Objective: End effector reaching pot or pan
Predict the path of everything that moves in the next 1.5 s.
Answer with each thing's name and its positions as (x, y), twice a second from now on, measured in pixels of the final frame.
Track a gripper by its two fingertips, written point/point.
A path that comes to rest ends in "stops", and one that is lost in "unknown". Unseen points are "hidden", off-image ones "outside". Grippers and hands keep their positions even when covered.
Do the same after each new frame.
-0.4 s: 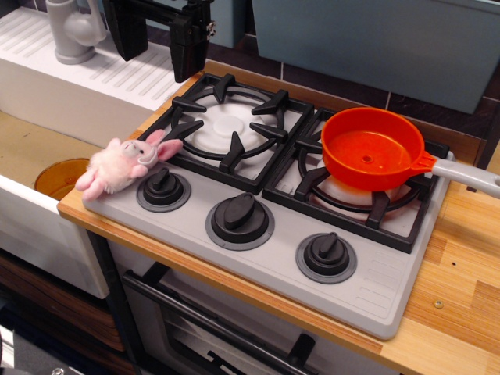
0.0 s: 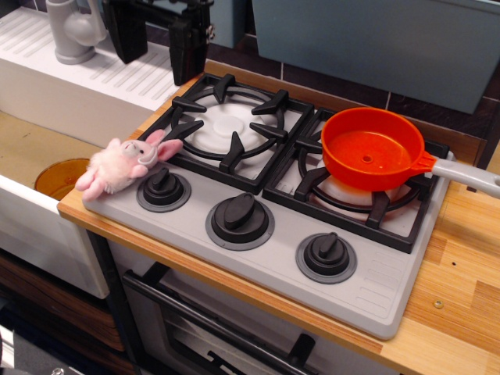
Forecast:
black robot gripper: (131, 60)/(183, 83) (202, 87)/(260, 112) (263, 107)/(324, 134) (294, 119)/(354, 146)

